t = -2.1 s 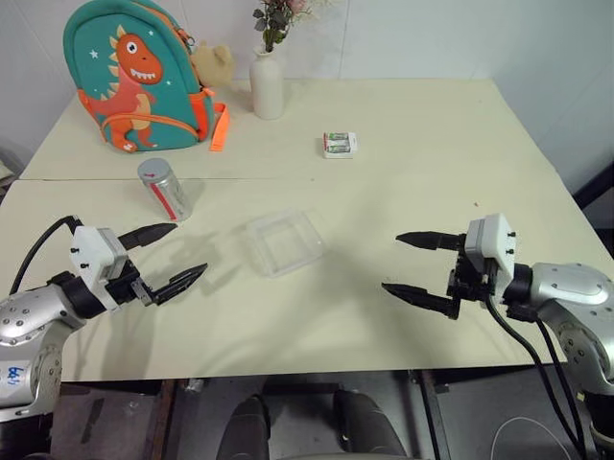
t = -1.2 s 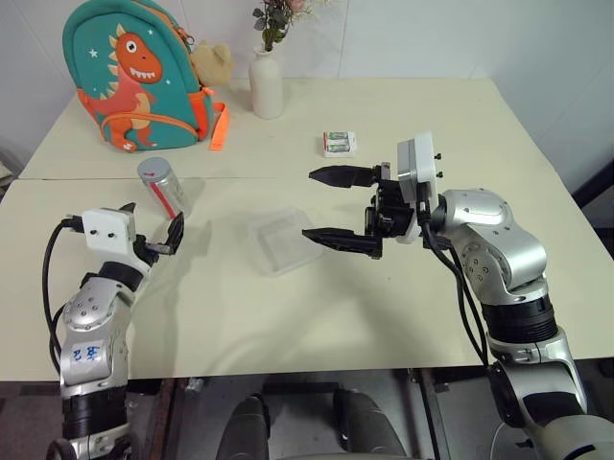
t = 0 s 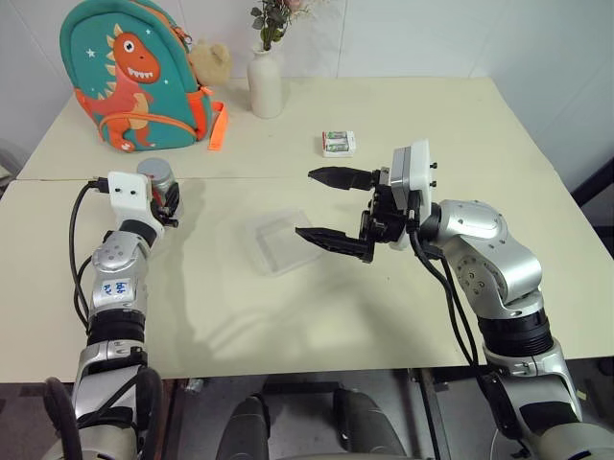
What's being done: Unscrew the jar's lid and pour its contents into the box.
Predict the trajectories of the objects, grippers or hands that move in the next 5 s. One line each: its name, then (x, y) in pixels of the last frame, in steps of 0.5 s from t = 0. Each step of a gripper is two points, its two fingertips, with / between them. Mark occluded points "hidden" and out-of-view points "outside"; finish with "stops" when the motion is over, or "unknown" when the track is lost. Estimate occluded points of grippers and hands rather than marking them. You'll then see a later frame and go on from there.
silver jar with red stripe: (166, 193) (191, 196) (262, 219) (276, 236) (277, 237) (281, 247) (267, 244) (258, 238) (263, 234) (263, 232) (255, 226)
gray lid with red mark: (154, 171) (176, 170) (252, 189) (271, 204) (271, 205) (275, 219) (261, 218) (250, 211) (257, 207) (256, 204) (247, 197)
left gripper: (147, 179)/(177, 182) (181, 179)/(212, 194) (258, 199)/(276, 224) (278, 211)/(295, 237) (279, 212)/(296, 240) (285, 221)/(300, 256) (272, 220)/(286, 253) (261, 215)/(277, 245) (268, 212)/(283, 242) (267, 209)/(283, 240) (259, 202)/(275, 232)
right gripper: (307, 174)/(295, 230) (303, 173)/(289, 229) (259, 165)/(240, 214) (260, 173)/(242, 214) (257, 186)/(250, 219) (253, 199)/(266, 244) (255, 188)/(273, 245) (252, 175)/(254, 230) (228, 175)/(225, 229) (249, 167)/(247, 216) (320, 148)/(320, 187)

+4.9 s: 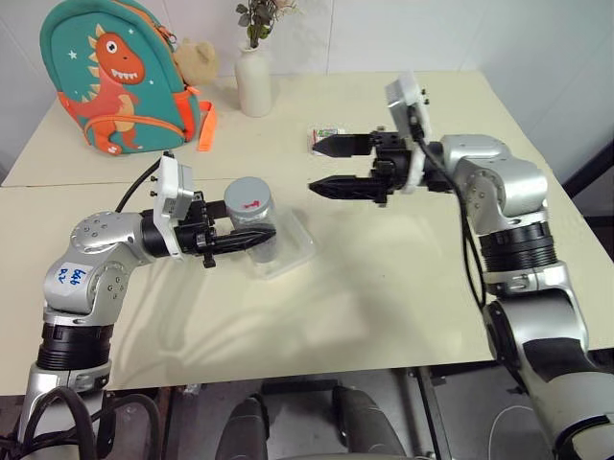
silver jar with red stripe: (256, 225) (257, 227) (260, 228) (259, 230) (263, 232) (263, 233) stops
gray lid with red mark: (248, 196) (250, 198) (253, 198) (252, 202) (255, 205) stops
left gripper: (259, 202)/(276, 232) (262, 203)/(278, 232) (265, 204)/(281, 233) (264, 206)/(280, 235) (267, 209)/(283, 239) (268, 210)/(284, 240) stops
right gripper: (311, 148)/(308, 186) (285, 158)/(282, 200) (240, 171)/(235, 216) (278, 165)/(274, 207) (297, 157)/(297, 195) (245, 177)/(244, 225) (258, 174)/(255, 217) (302, 172)/(306, 210) (240, 182)/(236, 227) (245, 177)/(240, 219) (291, 163)/(286, 197)

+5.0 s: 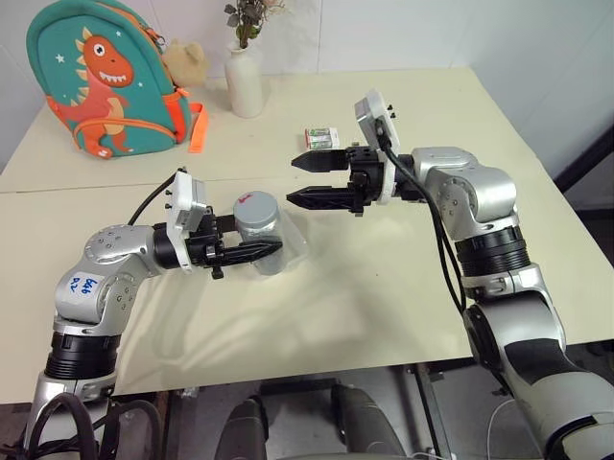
silver jar with red stripe: (263, 238) (262, 238) (262, 236) (263, 235) (263, 236) (264, 236) (264, 236) (261, 236) (254, 232) (249, 227) (203, 211)
gray lid with red mark: (256, 210) (255, 209) (255, 206) (256, 207) (256, 208) (257, 207) (263, 187) (301, 132) (364, 216) (364, 230) (367, 233)
left gripper: (267, 215)/(283, 244) (267, 215)/(283, 244) (267, 213)/(283, 241) (268, 213)/(284, 241) (269, 213)/(285, 242) (269, 213)/(285, 242) (268, 213)/(285, 243) (266, 213)/(282, 243) (259, 210)/(274, 239) (254, 206)/(269, 235) (207, 193)/(226, 221)
right gripper: (291, 163)/(286, 197) (255, 168)/(257, 212) (237, 178)/(233, 221) (267, 167)/(266, 208) (268, 169)/(275, 209) (247, 185)/(249, 222) (249, 170)/(251, 199) (290, 115)/(289, 135) (361, 204)/(349, 222) (365, 211)/(348, 235) (360, 192)/(351, 234)

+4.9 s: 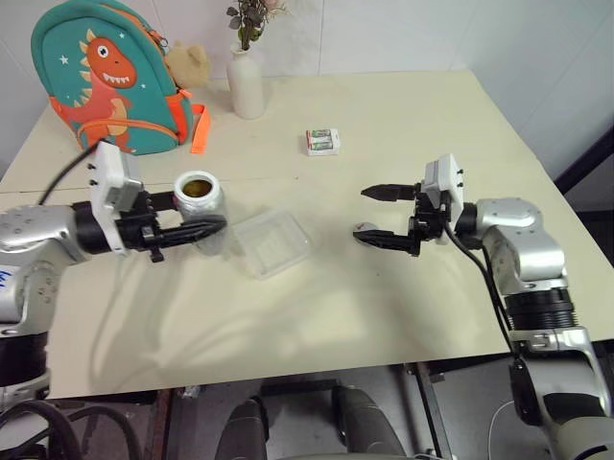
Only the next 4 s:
silver jar with red stripe: (204, 214) (198, 202) (219, 152) (251, 159) (257, 157) (201, 156) (130, 188) (112, 207) (113, 210)
left gripper: (210, 194)/(227, 222) (195, 191)/(219, 215) (213, 145)/(233, 142) (259, 154)/(273, 157) (267, 153)/(281, 155) (197, 148)/(221, 152) (117, 176)/(147, 178) (99, 201)/(131, 204) (88, 245)/(134, 258)
right gripper: (361, 193)/(352, 234) (355, 189)/(348, 233) (352, 188)/(343, 231) (348, 182)/(335, 222) (348, 179)/(332, 217) (345, 185)/(332, 224) (343, 188)/(332, 229) (341, 189)/(331, 231) (347, 197)/(339, 240)

